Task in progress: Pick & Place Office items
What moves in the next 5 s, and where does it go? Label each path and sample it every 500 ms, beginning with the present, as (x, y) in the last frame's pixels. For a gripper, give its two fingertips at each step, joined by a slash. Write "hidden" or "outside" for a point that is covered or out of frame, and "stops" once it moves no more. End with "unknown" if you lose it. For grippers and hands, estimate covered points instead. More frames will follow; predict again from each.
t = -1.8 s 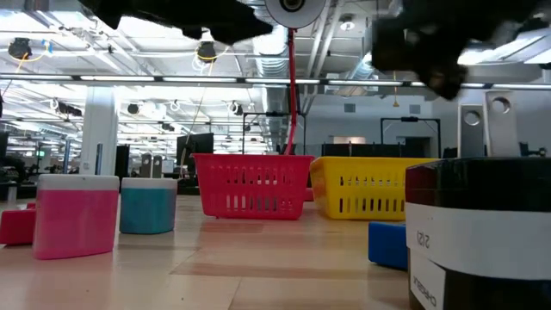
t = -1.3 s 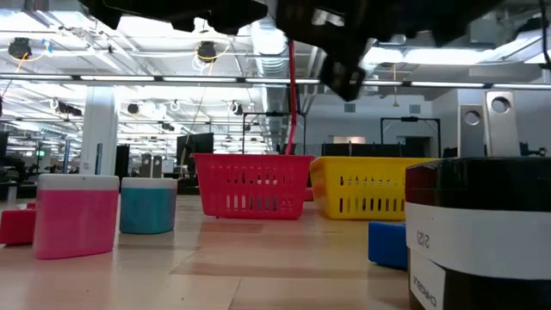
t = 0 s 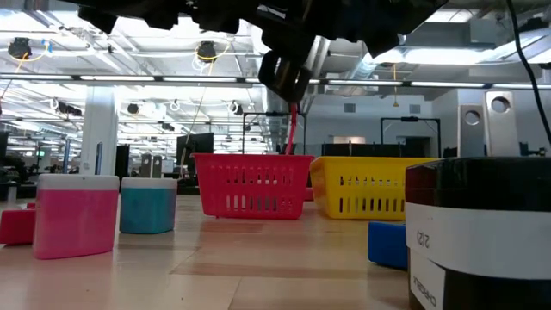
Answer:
robot's left gripper: outside outside outside outside outside outside outside outside outside (233, 14)/(200, 3) (258, 113)/(247, 109)
robot's right gripper: outside/(232, 8) outside/(220, 9) outside/(218, 10) outside/(220, 10) outside/(221, 9) outside/(224, 17) outside/(225, 24) outside/(224, 23) outside/(226, 29) outside/(304, 37) (376, 20)/(367, 58)

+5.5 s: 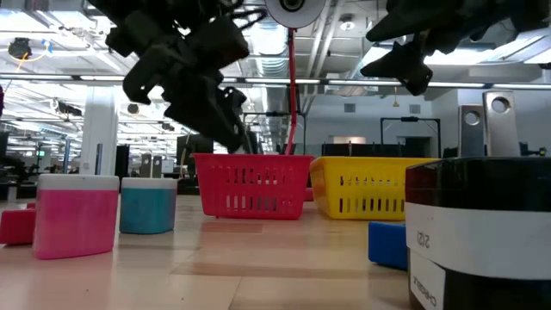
black charger with white label: (251, 158) (242, 186) (241, 189) (243, 195) stops
red digital timer: (41, 224) (41, 224) (41, 224) (41, 224) (41, 224) (41, 224) (41, 224) (43, 224) (50, 224) (57, 223) (63, 223)
robot's left gripper: (248, 147)/(239, 146) (241, 166)/(231, 167) (242, 167)/(230, 168) (245, 141)/(233, 140) (202, 133)/(172, 120) (157, 122)/(60, 85) (118, 174)/outside (121, 226)/(3, 225) (108, 235)/(37, 240) (128, 191)/(70, 192) (132, 179)/(52, 179)

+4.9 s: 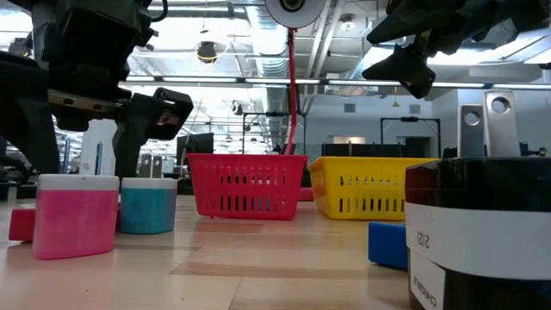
black charger with white label: (243, 195) (243, 195) (243, 195) (248, 195) (251, 195) stops
red digital timer: (63, 223) (63, 223) (63, 223) (63, 223) (49, 224) (52, 225) (94, 190) (158, 122) (193, 100) (201, 86) (206, 70)
teal and white charger: (148, 204) (148, 204) (148, 204) (137, 207) (135, 207) (137, 208) (149, 208) (160, 208) stops
red plastic basket: (246, 186) (246, 186) (246, 186) (253, 186) (256, 186) stops
robot's left gripper: (127, 180)/(58, 179) (145, 178)/(20, 175) (163, 168)/(32, 181) (138, 222)/outside (118, 235)/outside (107, 235)/(22, 241) (108, 226)/(41, 231) (192, 119)/(155, 124) (203, 109)/(171, 114) (213, 96)/(185, 101) (216, 76)/(187, 80)
robot's right gripper: (368, 42)/(364, 75) (367, 41)/(364, 75) (361, 25)/(358, 62) (361, 24)/(357, 61) (361, 24)/(357, 61) (361, 24)/(357, 61) (361, 24)/(357, 61) (320, 45)/(326, 83) (239, 58)/(254, 102) (207, 61)/(226, 111) (210, 68)/(215, 83)

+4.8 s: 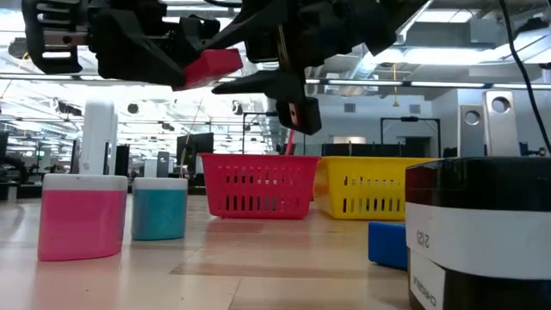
red digital timer: (207, 70) (206, 70) (311, 91) (360, 113) (362, 125) (367, 144) (372, 156) (373, 156) (374, 157) (375, 161) (376, 168)
robot's left gripper: (214, 76)/(187, 80) (219, 75)/(181, 80) (211, 53)/(161, 47) (216, 21)/(184, 10) (201, 42)/(176, 31) (199, 50)/(174, 41) stops
robot's right gripper: (204, 56)/(216, 90) (210, 67)/(214, 79) (329, 91)/(330, 97) (379, 121)/(377, 124) (365, 125)/(363, 128) (380, 160)/(377, 161) (381, 163)/(378, 164) (385, 163)/(381, 164) (381, 163)/(378, 163) (381, 161)/(378, 160) (386, 178)/(384, 176)

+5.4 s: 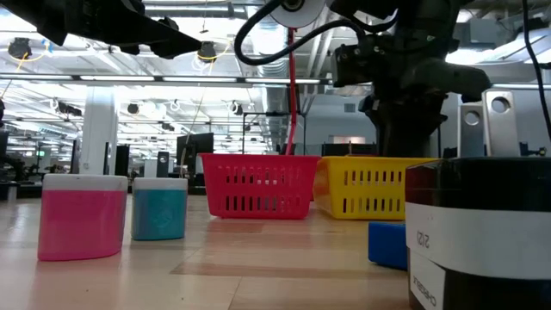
red digital timer: (376, 173) (379, 182) (381, 188) (381, 189) (378, 184) (378, 190) (381, 197) (384, 199) stops
robot's right gripper: (385, 177)/(381, 176) (386, 189)/(383, 188) (391, 194)/(387, 193) (393, 195)/(385, 191) (387, 191)/(379, 188) (385, 198)/(377, 194) (383, 207)/(376, 200) (383, 206)/(376, 200) (393, 208)/(382, 201) (394, 202)/(384, 196) (397, 172)/(387, 169)

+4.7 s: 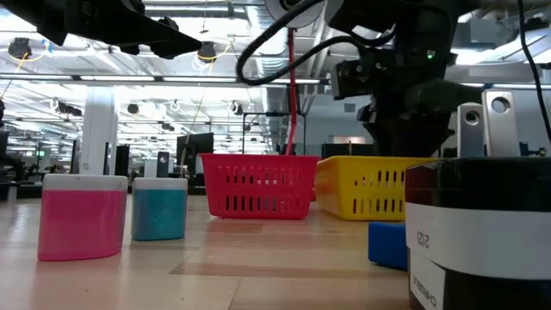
teal and white charger: (160, 208) (160, 208) (160, 208) (160, 208) (160, 208) (160, 208) (160, 208) (159, 208) (158, 208) (158, 208) (164, 145)
robot's left gripper: (201, 45)/(176, 36) (200, 46)/(176, 36) (201, 38)/(179, 17) (202, 70)/(161, 46) (195, 82)/(112, 63) (215, 105)/(131, 104) (217, 156)/(127, 169) (207, 172)/(115, 180) (199, 197)/(114, 206) (186, 195)/(131, 200) (183, 167)/(135, 169)
robot's right gripper: (391, 191)/(381, 186) (393, 140)/(385, 141) (436, 123)/(429, 127) (440, 80)/(438, 83) (419, 89)/(421, 91) (415, 88)/(417, 91) (416, 87)/(419, 90) (417, 82)/(419, 87) stops

